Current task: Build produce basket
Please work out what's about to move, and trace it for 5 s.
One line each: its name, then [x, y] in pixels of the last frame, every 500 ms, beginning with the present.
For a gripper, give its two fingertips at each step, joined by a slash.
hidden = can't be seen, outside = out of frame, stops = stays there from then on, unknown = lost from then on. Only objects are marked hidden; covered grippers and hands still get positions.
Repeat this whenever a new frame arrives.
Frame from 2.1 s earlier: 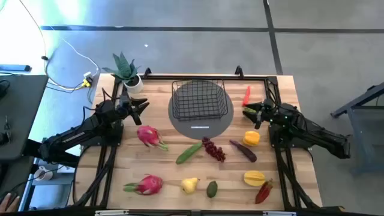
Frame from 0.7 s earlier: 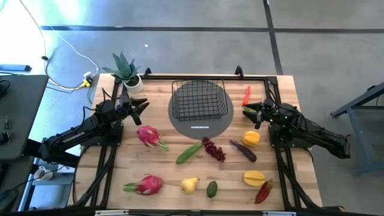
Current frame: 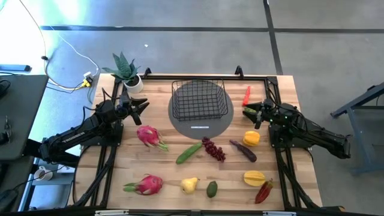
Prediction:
robot's left gripper: [148, 100]/[150, 103] [148, 100]/[149, 103] [148, 101]/[149, 103] [148, 100]/[149, 102] [149, 101]/[150, 104] [147, 101]/[147, 107] [146, 102]/[146, 108] [148, 108]/[147, 115] [150, 119]/[149, 127] [152, 128]/[150, 135] [151, 129]/[150, 136]

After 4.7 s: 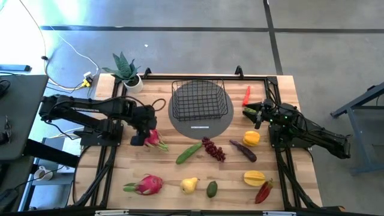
pink dragon fruit: [151, 137] [151, 137] [151, 137] [151, 137] [155, 135] [159, 133] [168, 122] [182, 104] [188, 98] [189, 99] [190, 102]
robot's left gripper: [152, 130]/[150, 137] [151, 129]/[150, 137] [150, 131]/[149, 135] [149, 133]/[149, 133] [149, 134]/[149, 134] [156, 128]/[156, 128] [166, 114]/[166, 114] [181, 95]/[181, 95] [189, 89]/[189, 89] [189, 89]/[189, 89] [190, 95]/[190, 95]

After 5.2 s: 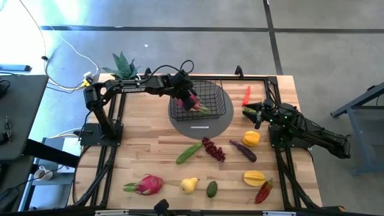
robot's left gripper: [190, 95]/[190, 95] [189, 94]/[191, 96] [196, 90]/[198, 93] [202, 93]/[204, 96] [193, 107]/[195, 111] [179, 111]/[181, 115] [163, 108]/[165, 113] [157, 109]/[159, 113] [156, 115]/[158, 118] [152, 115]/[155, 118] [153, 112]/[155, 116]
robot's right gripper: [242, 111]/[245, 106] [242, 111]/[245, 106] [242, 111]/[245, 106] [242, 111]/[245, 106] [242, 111]/[245, 106] [242, 111]/[245, 106] [242, 113]/[245, 107] [241, 114]/[245, 106] [241, 113]/[245, 106] [244, 109]/[245, 103] [251, 114]/[257, 107]

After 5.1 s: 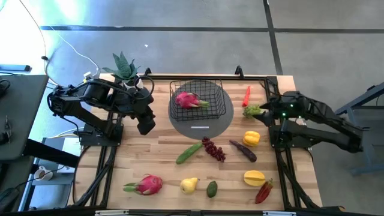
yellow bell pepper: [251, 139] [251, 139] [251, 139] [251, 139] [252, 138] [250, 137] [238, 131] [217, 117] [207, 96] [205, 89] [205, 92]
robot's left gripper: [153, 112]/[155, 117] [152, 119]/[153, 124] stops
robot's right gripper: [252, 116]/[259, 108] [254, 130]/[262, 121] [252, 141]/[258, 129] [249, 143]/[256, 131] [250, 144]/[257, 132] [249, 145]/[254, 136] [234, 138]/[240, 128] [215, 124]/[222, 115] [204, 99]/[210, 90] stops

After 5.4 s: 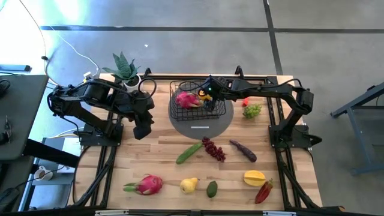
robot's left gripper: [152, 118]/[154, 122] [153, 116]/[154, 121] [152, 116]/[154, 120] [149, 118]/[153, 127] [143, 134]/[145, 147] [137, 155]/[137, 168] [129, 173]/[128, 187] [127, 177]/[127, 190] [129, 181]/[130, 194] [131, 178]/[133, 190] [133, 180]/[133, 187]
robot's right gripper: [205, 100]/[211, 90] [206, 99]/[213, 90] [208, 98]/[216, 86] [209, 98]/[218, 88] [204, 104]/[214, 93] [202, 112]/[212, 102] [203, 117]/[213, 106] [205, 119]/[214, 107] stops

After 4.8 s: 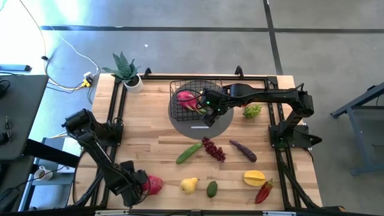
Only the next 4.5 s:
pink dragon fruit: [146, 185] [150, 186] [154, 186] [157, 186] [170, 163] [177, 144] [181, 126] [185, 109] [188, 100] [189, 99]
robot's left gripper: [132, 179]/[133, 189] [135, 185]/[135, 186] [137, 192]/[137, 193] [142, 189]/[142, 189] [157, 169]/[157, 169] [165, 143]/[165, 143] [171, 115]/[171, 115] [176, 99]/[176, 99] [177, 94]/[177, 94] [177, 95]/[177, 95]
robot's right gripper: [205, 119]/[214, 107] [207, 120]/[216, 108] [207, 121]/[216, 110] [209, 120]/[218, 108] [213, 117]/[222, 106] [214, 115]/[224, 105] [214, 108]/[227, 100] stops

